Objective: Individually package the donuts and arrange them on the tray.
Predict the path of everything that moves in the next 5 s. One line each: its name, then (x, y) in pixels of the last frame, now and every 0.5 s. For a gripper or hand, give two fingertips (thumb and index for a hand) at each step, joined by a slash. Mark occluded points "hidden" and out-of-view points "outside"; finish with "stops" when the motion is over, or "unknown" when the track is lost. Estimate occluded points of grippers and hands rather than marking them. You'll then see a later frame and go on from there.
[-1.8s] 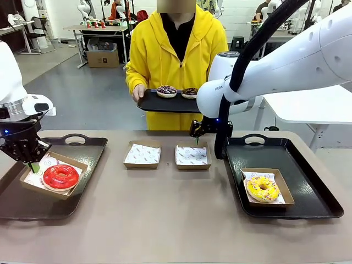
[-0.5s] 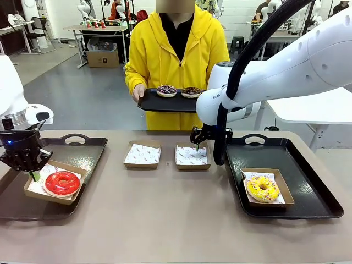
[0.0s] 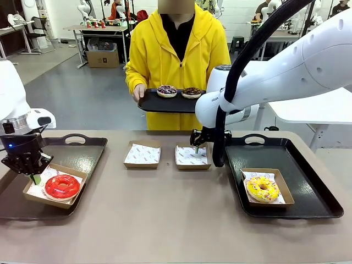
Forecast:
paper-lined cardboard box: (193, 156) (193, 156) (193, 155) (191, 155) (190, 137) (190, 119) (189, 111) stops
chocolate donut with sprinkles: (191, 93) (192, 93) (192, 93) (193, 94) (192, 93) (191, 93) (189, 92) (182, 84) (184, 98) (189, 110) (191, 110)
hand on the left: (142, 97)/(139, 103) (142, 97)/(139, 103) (142, 97)/(139, 103) (142, 97)/(140, 103) (156, 92)/(159, 94) (169, 86)/(178, 84) (184, 90)/(194, 91) (180, 85)/(191, 82) (182, 98)/(194, 97) (163, 100)/(164, 105) (138, 93)/(129, 100)
robot's left gripper: (40, 183)/(33, 183) (50, 182)/(21, 181) (49, 182)/(22, 181) (50, 180)/(22, 181) (46, 152)/(26, 166) (7, 136)/outside outside stops
robot's right gripper: (212, 155)/(203, 155) (209, 154)/(207, 154) (208, 153)/(207, 153) (207, 151)/(207, 151) (207, 123)/(207, 123) (209, 109)/(209, 109) stops

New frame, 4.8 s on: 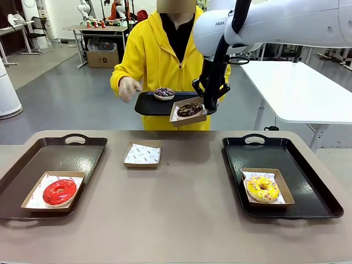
paper-lined cardboard box: (189, 112) (193, 111) (197, 111) (235, 117) (253, 126) (253, 135) (253, 136) (253, 135) (254, 137) (262, 140) (266, 145)
chocolate donut with sprinkles: (190, 111) (193, 110) (196, 110) (232, 118) (250, 126) (250, 136) (250, 137) (250, 136) (251, 138) (259, 142) (263, 147)
chocolate donut with white drizzle: (164, 94) (157, 95) (151, 96) (151, 96) (158, 94) (162, 92) (164, 92) (166, 91) stops
small black serving tray: (175, 103) (168, 104) (160, 105) (161, 104) (169, 103) (173, 101) (175, 101) stops
hand on the left: (141, 90)/(131, 99) (133, 96)/(126, 103) (125, 102)/(121, 106) (124, 102)/(121, 107) (131, 100)/(129, 105) (136, 98)/(134, 103) (139, 97)/(136, 103) stops
hand on the right: (214, 101)/(216, 107) (207, 100)/(208, 106) (200, 99)/(201, 105) (200, 101)/(202, 106) (207, 100)/(210, 105) (211, 99)/(213, 105) (213, 99)/(215, 104) (214, 98)/(217, 104) stops
robot's left gripper: outside outside outside (20, 109)/(7, 132) (67, 117)/(45, 131) (94, 131)/(70, 138) (111, 135)/(88, 139) (112, 135)/(88, 140) (113, 135)/(90, 140) (122, 136)/(99, 137) (132, 140)/(109, 139)
robot's right gripper: (208, 107)/(207, 107) (208, 107)/(207, 107) (211, 106)/(211, 106) (252, 111)/(252, 111) (271, 120)/(271, 120) (268, 131)/(268, 131) (268, 131)/(268, 131) (268, 131)/(268, 131) (268, 132)/(268, 132) (279, 136)/(279, 136) (282, 142)/(281, 142)

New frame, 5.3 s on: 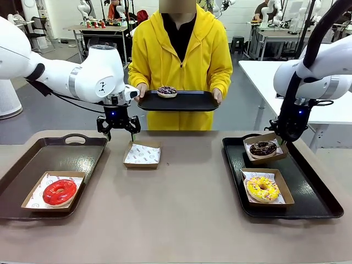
paper-lined cardboard box: (143, 155) (143, 155) (143, 155) (143, 155) (143, 155) (142, 155) (143, 154) (149, 146) (155, 126) (159, 120) (159, 120)
hand on the left: (141, 97)/(139, 103) (142, 97)/(139, 103) (142, 97)/(139, 103) (142, 97)/(139, 103) (142, 97)/(140, 103) (142, 97)/(139, 103) (141, 97)/(138, 102) (143, 93)/(142, 97) (153, 89)/(161, 84) (164, 95)/(177, 94) (166, 88)/(179, 87)
robot's left gripper: (133, 141)/(111, 140) (133, 144)/(111, 144) (134, 148)/(112, 148) (136, 151)/(114, 151) (129, 155)/(124, 155) (130, 154)/(124, 154) (128, 154)/(128, 154) (133, 144)/(133, 144) (139, 121)/(139, 121) (143, 117)/(142, 117) (143, 117)/(142, 117)
robot's right gripper: (281, 144)/(281, 144) (279, 145)/(279, 145) (279, 145)/(278, 145) (282, 146)/(276, 145) (288, 146)/(270, 144) (290, 146)/(269, 144) (291, 145)/(268, 142) (296, 141)/(277, 130) (329, 143)/(323, 123) (338, 157)/(340, 138) (339, 158)/(341, 140)

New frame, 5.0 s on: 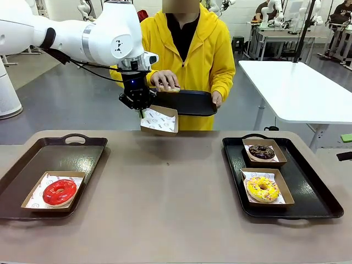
paper-lined cardboard box: (159, 120) (159, 121) (159, 122) (149, 122) (125, 122) (101, 125) (77, 133) (64, 137) (63, 139) (62, 143) (61, 147)
chocolate donut with white drizzle: (169, 87) (162, 119) (161, 122) (151, 122) (129, 122) (106, 125) (83, 133) (69, 138) (69, 139) (67, 143) (66, 147)
small black serving tray: (178, 102) (181, 102) (176, 104) (171, 106) (167, 108) (173, 106) (195, 99) (215, 91) (235, 84) (261, 83) (289, 90)
hand on the left: (166, 88)/(179, 87) (156, 119)/(172, 121) (164, 91)/(173, 90) (130, 107)/(129, 112) (129, 106)/(127, 110) (140, 104)/(137, 108) (167, 101)/(165, 106) (197, 96)/(196, 102) (231, 90)/(232, 96) (267, 90)/(271, 95) (295, 96)/(300, 102)
hand on the right: (215, 102)/(217, 108) (217, 102)/(220, 107) (213, 103)/(216, 108) (209, 107)/(211, 111) (205, 107)/(208, 112) (209, 103)/(211, 107) (225, 92)/(223, 95) (237, 81)/(233, 83) (244, 72)/(239, 74) (257, 71)/(251, 74) (276, 77)/(271, 80)
robot's left gripper: (143, 117)/(142, 117) (143, 117)/(142, 117) (143, 117)/(142, 117) (143, 117)/(142, 117) (123, 116)/(123, 116) (71, 119)/(71, 119) (47, 131)/(47, 131) (46, 133)/(46, 133) (46, 134)/(46, 134) (46, 139)/(46, 139) (45, 144)/(45, 144)

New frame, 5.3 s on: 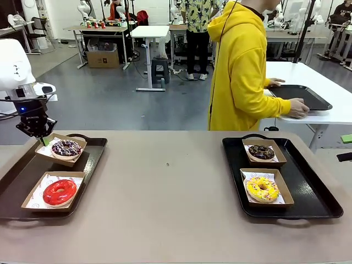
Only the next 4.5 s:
hand on the left: (304, 101)/(309, 109) (301, 103)/(312, 114) (300, 104)/(314, 117) stops
robot's left gripper: (46, 146)/(46, 146) (53, 145)/(37, 145) (54, 141)/(35, 142) (56, 139)/(35, 140) (49, 129)/(29, 137) outside outside stops

